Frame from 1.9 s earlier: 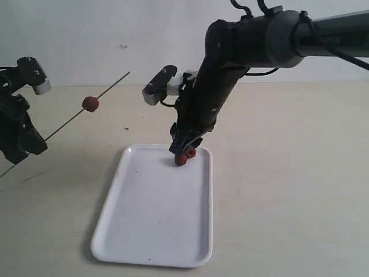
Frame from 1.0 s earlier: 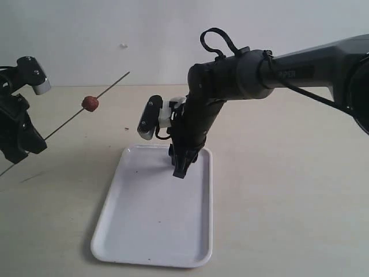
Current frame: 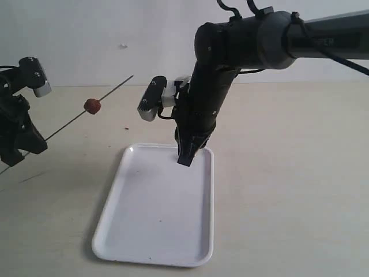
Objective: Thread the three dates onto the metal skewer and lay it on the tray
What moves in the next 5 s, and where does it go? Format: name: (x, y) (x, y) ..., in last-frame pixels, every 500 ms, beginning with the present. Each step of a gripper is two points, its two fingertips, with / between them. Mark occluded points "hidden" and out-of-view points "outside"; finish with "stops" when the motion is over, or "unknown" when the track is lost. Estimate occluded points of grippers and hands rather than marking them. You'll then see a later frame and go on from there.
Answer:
thin metal skewer: (66, 125) (87, 143) (103, 158) (104, 157) (104, 158) (115, 158) (116, 159) (118, 156) (119, 152) (119, 148) (119, 147)
reddish-brown date: (92, 106) (111, 131) (126, 150) (127, 149) (127, 150) (137, 150) (139, 152) (139, 149) (139, 146) (141, 140) (141, 138)
robot's left gripper: (43, 148)/(43, 149) (68, 178)/(67, 179) (73, 176)/(72, 177) (75, 176)/(74, 177) (75, 176)/(75, 177) (87, 176)/(87, 177) (88, 175)/(87, 176) (88, 168)/(88, 169) (88, 167)/(88, 169) (90, 163)/(89, 164) (91, 162)/(91, 164)
robot's right gripper: (182, 157)/(185, 149) (197, 137)/(198, 128) (204, 126)/(204, 115) (174, 146)/(171, 131) (186, 136)/(181, 122) (183, 133)/(184, 118) (195, 125)/(192, 110) (192, 131)/(187, 117) (191, 133)/(184, 118) (197, 130)/(190, 116) (193, 132)/(187, 117)

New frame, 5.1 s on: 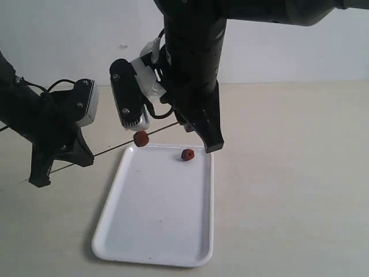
thin metal skewer: (119, 147) (123, 145) (124, 145) (124, 145) (125, 143) (125, 143) (118, 144) (86, 143) (74, 145) (71, 148) (70, 148)
reddish-brown date: (141, 138) (144, 138) (143, 138) (141, 140) (140, 139) (140, 139) (134, 139) (102, 138) (91, 140) (87, 143) (86, 143)
reddish-brown date: hidden hidden hidden hidden hidden (153, 134) (148, 135) (116, 134) (104, 136) (101, 140) (100, 140)
robot's left gripper: (91, 162)/(91, 164) (95, 161)/(94, 162) (98, 159)/(98, 161) (98, 159)/(98, 161) (99, 159)/(99, 160) (99, 159)/(99, 160) (92, 159)/(92, 160) (60, 158)/(60, 159) (39, 163)/(39, 164) stops
robot's right gripper: (192, 131)/(186, 117) (184, 132)/(179, 117) (169, 136)/(164, 121) (148, 146)/(146, 130) (145, 151)/(141, 121) (155, 103)/(160, 66) (277, 74)/(304, 57) (227, 147)/(242, 132) (205, 136)/(221, 122) (190, 141)/(208, 130) (182, 150)/(197, 135)

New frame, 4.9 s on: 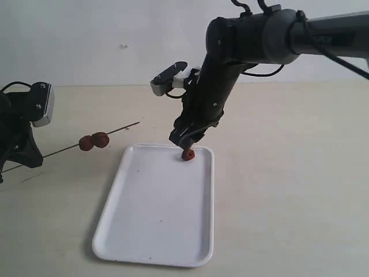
thin metal skewer: (70, 148) (70, 148) (71, 147) (72, 146) (73, 144) (83, 142) (96, 139) (98, 140) (99, 145) stops
reddish-brown date: (86, 143) (86, 143) (87, 143) (87, 141) (88, 140) (99, 136) (113, 131) (116, 132) (117, 136) stops
reddish-brown date: (100, 140) (100, 140) (101, 140) (101, 138) (102, 136) (113, 131) (126, 125) (128, 125) (129, 130) stops
reddish-brown date: (187, 155) (187, 155) (187, 155) hidden hidden hidden hidden hidden hidden hidden (184, 91)
robot's left gripper: (39, 163)/(38, 164) (39, 163)/(38, 164) (39, 163)/(39, 164) (39, 162)/(39, 163) (41, 160)/(40, 162) (59, 162)/(59, 163) (75, 159)/(75, 160) (75, 159)/(75, 160) (77, 166)/(77, 168) stops
robot's right gripper: (182, 149)/(197, 133) (186, 157)/(200, 142) (182, 163)/(195, 148) (186, 161)/(194, 151) (184, 144)/(193, 134) (178, 101)/(184, 88) (149, 85)/(157, 74) (179, 100)/(185, 88) (180, 100)/(187, 88) (174, 88)/(173, 72) (182, 107)/(176, 90)

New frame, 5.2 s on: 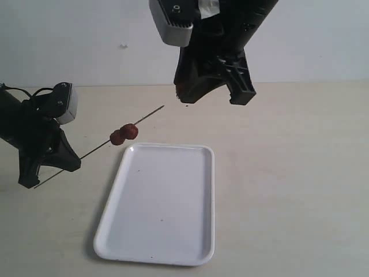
thin metal skewer: (99, 147) (99, 147) (101, 145) (102, 144) (105, 144) (108, 145) (109, 146) (108, 147) (107, 148) (105, 149) (103, 149)
reddish-brown date: (118, 137) (118, 137) (119, 135) (119, 134) (123, 135) (126, 137) (126, 138) (126, 139) (125, 139) stops
reddish-brown date: (129, 132) (129, 131) (131, 129) (131, 127) (135, 129) (138, 131) (138, 133) (137, 133) (137, 134) stops
reddish-brown date: (184, 91) (186, 93) (182, 94) (182, 94) (200, 105) (193, 105) (186, 103) (183, 103) (183, 105) (182, 107) (180, 107)
robot's left gripper: (78, 167)/(78, 168) (78, 167)/(78, 168) (81, 165)/(80, 166) (81, 165)/(81, 166) (82, 163)/(82, 164) (87, 166)/(87, 168) (87, 167)/(87, 168) (86, 168)/(86, 169) (85, 168)/(85, 170) (82, 170)/(81, 171) (81, 170)/(81, 171)
robot's right gripper: (185, 102)/(178, 84) (192, 106)/(184, 86) (183, 106)/(176, 87) (185, 109)/(177, 89) (206, 116)/(193, 98) (198, 117)/(189, 100) (189, 113)/(181, 96) (185, 112)/(178, 95) (187, 119)/(179, 102) (185, 118)/(177, 101) (180, 116)/(173, 100)

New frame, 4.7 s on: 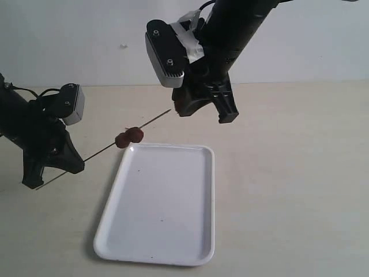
thin metal skewer: (103, 149) (103, 149) (103, 149) (103, 149) (103, 149) (103, 149) (102, 149) (102, 149) (102, 146) (102, 144) (101, 135)
reddish-brown date: (123, 140) (123, 140) (122, 140) (122, 140) (122, 140) (122, 140) (121, 140) (121, 140) (122, 135) (123, 130) (121, 116)
reddish-brown date: (135, 135) (135, 135) (134, 134) (134, 134) (134, 134) (134, 134) (133, 134) (132, 134) (133, 128) (133, 122) (131, 107)
reddish-brown date: (181, 105) (179, 108) (175, 111) (178, 103) (180, 105) (174, 107) (149, 122) hidden hidden hidden (140, 96)
robot's left gripper: (81, 170)/(81, 171) (81, 170)/(81, 171) (81, 169)/(80, 170) (81, 168)/(81, 169) (81, 168)/(81, 169) (81, 168)/(81, 169) (80, 168)/(80, 170) (80, 168)/(80, 169) (81, 168)/(81, 169) (81, 167)/(81, 168) (85, 157)/(86, 158)
robot's right gripper: (184, 116)/(176, 100) (180, 117)/(173, 101) (177, 122)/(171, 106) (181, 114)/(172, 98) (184, 120)/(177, 105) (178, 118)/(170, 103) (151, 132)/(145, 117) (141, 135)/(142, 120) (147, 142)/(150, 118) (147, 124)/(151, 95) (234, 53)/(234, 53)

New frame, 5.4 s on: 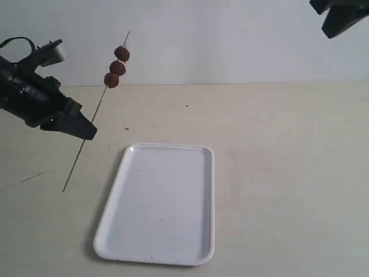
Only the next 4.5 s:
thin metal skewer: (96, 111) (98, 75) (121, 102) (136, 164) (145, 188) (151, 201) (153, 204) (147, 209) (152, 210) (144, 215)
reddish-brown date: (111, 80) (98, 36) (121, 67) (140, 125) (150, 150) (157, 166) (159, 171) (157, 176) (157, 179) (153, 183)
reddish-brown date: (118, 68) (99, 18) (121, 51) (142, 111) (152, 138) (159, 155) (161, 160) (159, 166) hidden hidden
reddish-brown date: (122, 54) hidden (127, 42) (143, 95) (153, 123) (161, 142) (163, 147) (162, 156) (159, 159) (158, 160)
robot's left gripper: (95, 135)/(96, 136) (113, 101)/(113, 101) (133, 137)/(134, 138) (144, 192)/(145, 192) (150, 228)/(151, 228) (158, 224)/(159, 224) (158, 225)/(159, 225) (150, 228)/(169, 225) (159, 223)/(180, 218) (144, 230)/(167, 225)
robot's right gripper: (329, 37)/(330, 37) (361, 55)/(362, 55) outside outside outside stops

